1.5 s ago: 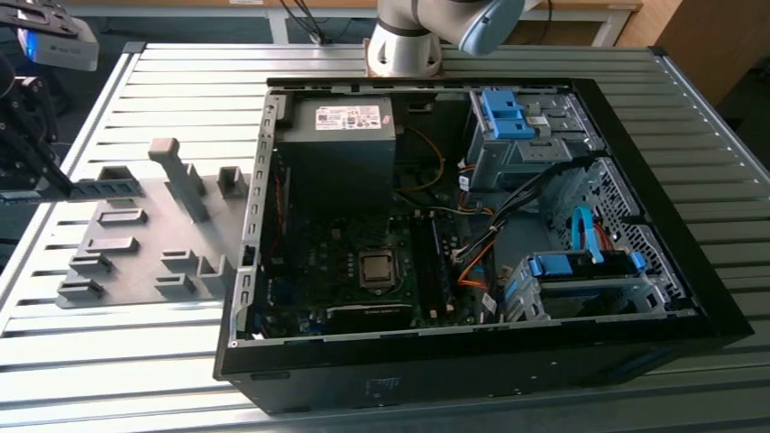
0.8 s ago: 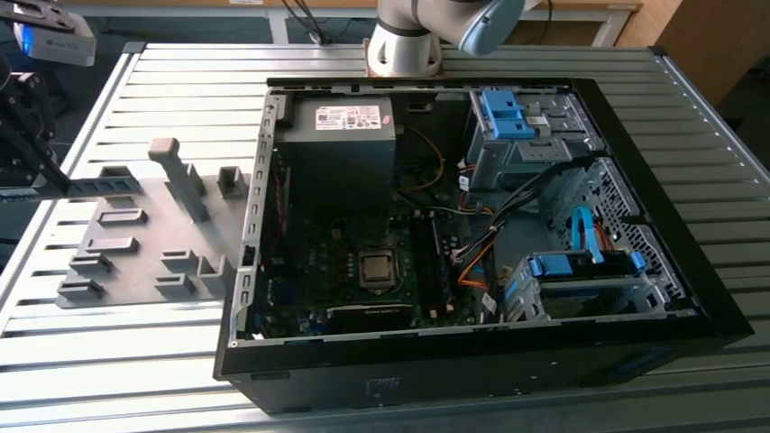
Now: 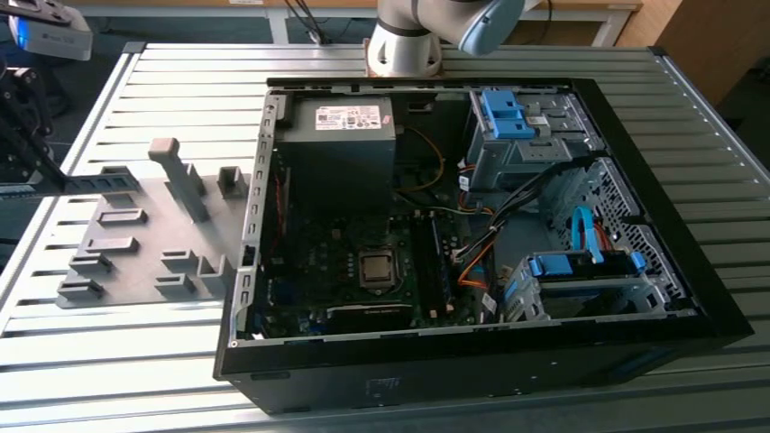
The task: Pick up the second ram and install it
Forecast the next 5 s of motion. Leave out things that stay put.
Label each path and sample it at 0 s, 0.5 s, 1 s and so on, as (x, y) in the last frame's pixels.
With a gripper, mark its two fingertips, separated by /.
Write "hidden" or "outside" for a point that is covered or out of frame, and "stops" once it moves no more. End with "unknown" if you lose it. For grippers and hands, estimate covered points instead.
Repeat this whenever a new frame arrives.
RAM stick: (63, 185) (60, 183) (58, 180) (53, 175) (49, 170) (43, 166) (40, 163) (37, 159) (33, 154) (29, 148) (26, 144)
gripper: (68, 199)/(67, 202) (67, 198)/(66, 201) (64, 194)/(63, 198) (60, 190)/(59, 194) (56, 185)/(55, 189) (52, 181)/(51, 185) (50, 178)/(48, 182) (48, 176)/(46, 179) (44, 172)/(43, 175) (38, 165)/(36, 168) (35, 162)/(33, 165)

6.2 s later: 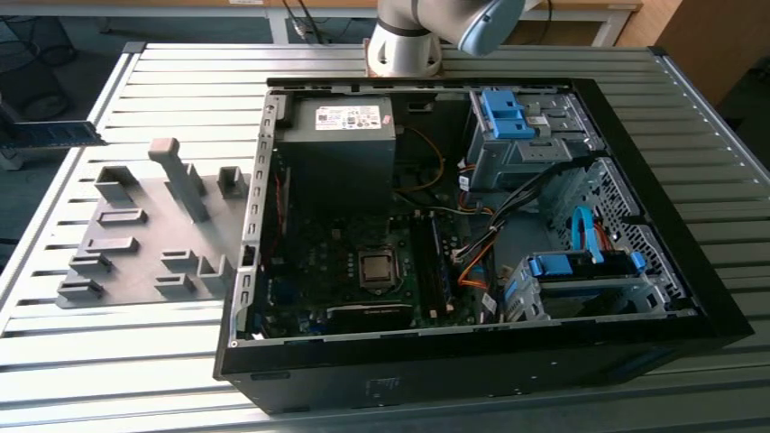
gripper: (28, 154)/(26, 158) (27, 154)/(26, 157) (30, 154)/(28, 157) (32, 154)/(30, 157) (34, 154)/(32, 157) (36, 154)/(34, 157) (38, 154)/(36, 157) (39, 154)/(37, 157) stops

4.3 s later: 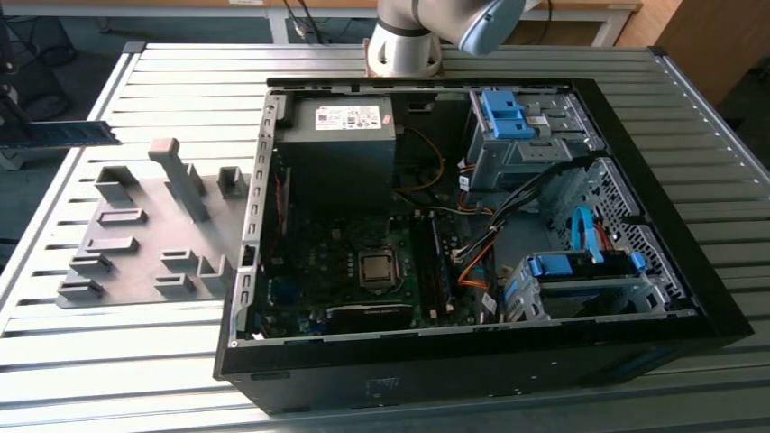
RAM stick: (32, 135) (34, 135) (36, 135) (38, 135) (42, 135) (46, 135) (50, 135) (53, 135) (57, 135) stops
gripper: (41, 154)/(40, 157) (43, 154)/(42, 157) (45, 154)/(44, 157) (47, 154)/(46, 157) (52, 154)/(50, 157) (56, 153)/(54, 157) (60, 153)/(58, 157) (63, 153)/(62, 157) (66, 153)/(65, 157) stops

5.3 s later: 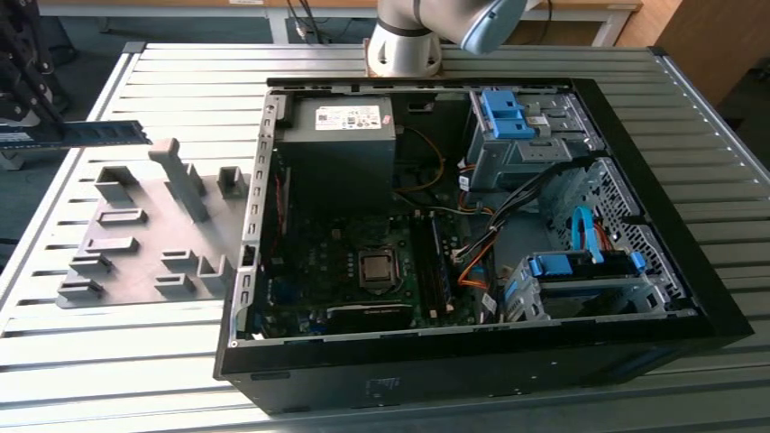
RAM stick: (63, 135) (64, 135) (65, 135) (67, 135) (69, 135) (70, 135) (72, 135) (73, 135) stops
gripper: (72, 153)/(70, 157) (73, 153)/(72, 157) (75, 153)/(73, 157) (76, 153)/(74, 157) (77, 153)/(76, 157) (79, 153)/(77, 157) (80, 153)/(79, 157) (82, 153)/(81, 157) stops

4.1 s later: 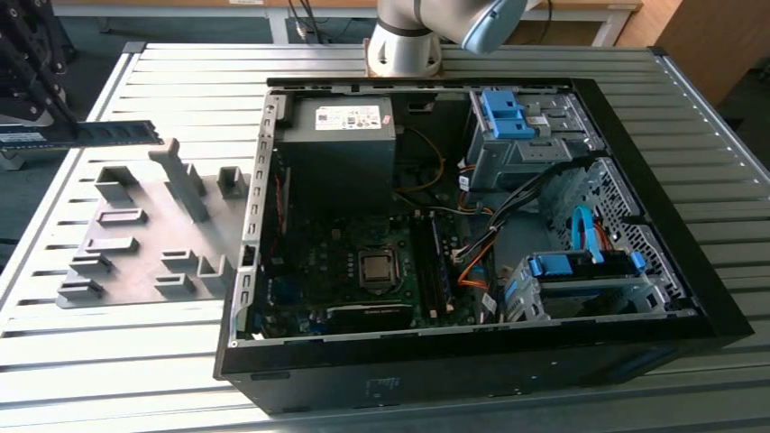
RAM stick: (75, 135) (77, 135) (79, 135) (81, 135) (84, 135) (86, 135) (88, 135) (90, 135) stops
gripper: (84, 153)/(82, 157) (86, 153)/(84, 157) (89, 153)/(87, 157) (91, 153)/(90, 157) (93, 153)/(92, 157) (95, 153)/(94, 157) (97, 153)/(95, 156) (98, 153)/(97, 156) stops

